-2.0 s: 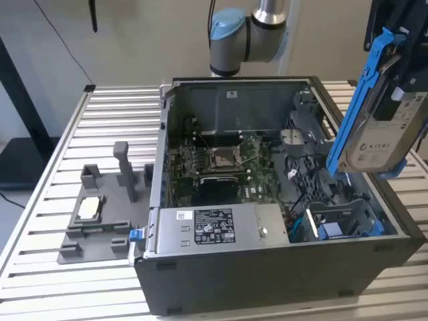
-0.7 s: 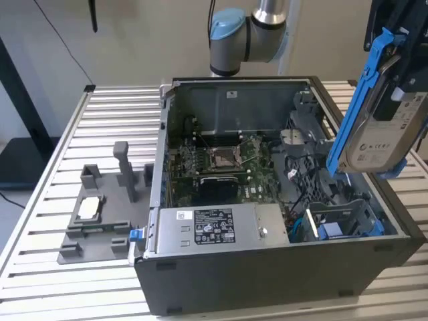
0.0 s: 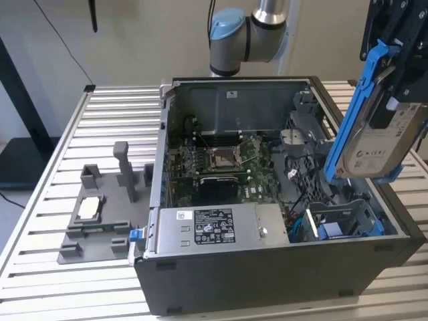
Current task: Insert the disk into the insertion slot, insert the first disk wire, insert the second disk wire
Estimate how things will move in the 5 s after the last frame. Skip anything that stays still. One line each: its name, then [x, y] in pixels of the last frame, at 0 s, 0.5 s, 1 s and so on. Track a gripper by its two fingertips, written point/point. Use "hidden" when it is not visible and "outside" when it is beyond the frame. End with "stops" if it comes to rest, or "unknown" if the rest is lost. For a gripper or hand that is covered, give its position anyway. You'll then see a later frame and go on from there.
hard disk in blue caddy: [386, 118] [384, 122] [381, 126] [379, 132] [376, 138] [374, 142] [373, 147] [371, 151] [369, 155] [367, 158] [366, 161]
black two-finger gripper: [378, 126]/[372, 118] [376, 130]/[370, 122] [374, 135]/[368, 127] [372, 141]/[366, 133] [370, 146]/[364, 138] [368, 151]/[362, 143] [366, 156]/[360, 148] [364, 161]/[358, 153] [362, 165]/[356, 157] [360, 168]/[355, 160] [359, 171]/[353, 163]

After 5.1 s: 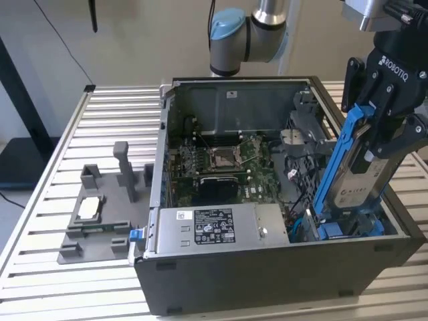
hard disk in blue caddy: [366, 162] [364, 165] [363, 167] [362, 170] [361, 173] [360, 176] [358, 181] [356, 186] [355, 190] [354, 193] [354, 194]
black two-finger gripper: [358, 172]/[353, 164] [357, 175]/[352, 167] [357, 177]/[351, 169] [355, 180]/[350, 172] [354, 183]/[349, 175] [352, 186]/[347, 178] [350, 191]/[345, 183] [347, 196]/[343, 188] [345, 200]/[341, 192] [344, 203]/[339, 195] [344, 204]/[339, 196]

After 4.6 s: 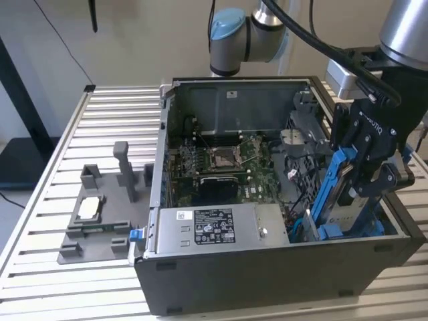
hard disk in blue caddy: [354, 193] [354, 194] [354, 194] [354, 195] [354, 195] [354, 194] [353, 193] [352, 193] [344, 212] [336, 232] [332, 239]
black two-finger gripper: [344, 204]/[339, 196] [344, 204]/[340, 196] [347, 207]/[337, 192] [351, 212]/[332, 184] [350, 211]/[332, 185] [346, 206]/[337, 193] [343, 203]/[339, 195] [342, 203]/[338, 195] [344, 204]/[336, 190] [346, 206]/[333, 185] [347, 205]/[332, 181]

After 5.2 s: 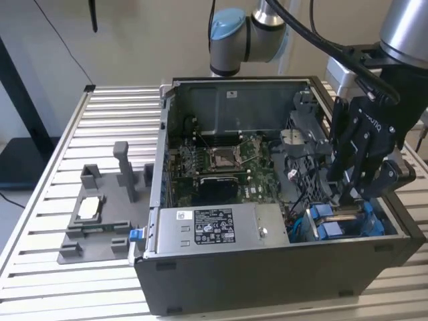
black two-finger gripper: [346, 204]/[332, 180] [348, 196]/[335, 172] [350, 191]/[338, 166] [351, 183]/[339, 160] [353, 175]/[341, 155] [354, 174]/[341, 154] [357, 174]/[341, 153] [359, 173]/[342, 153] [359, 174]/[342, 153] stops

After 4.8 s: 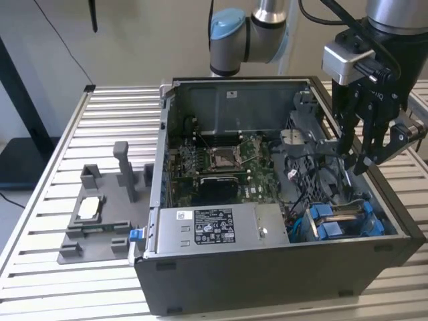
black two-finger gripper: [359, 174]/[342, 153] [353, 171]/[345, 160] [350, 169]/[346, 165] [349, 169]/[346, 165] [347, 170]/[344, 166] [346, 171]/[343, 167] [347, 173]/[343, 169] [348, 176]/[345, 172] [350, 179]/[346, 175] [352, 182]/[349, 178] [354, 186]/[351, 182]

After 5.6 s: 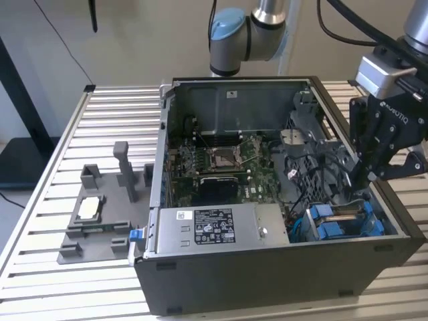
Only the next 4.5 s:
black two-finger gripper: [357, 189]/[354, 185] [356, 191]/[352, 187] [354, 192]/[351, 188] [353, 192]/[350, 188] [353, 193]/[349, 189] [352, 194]/[349, 190] stops

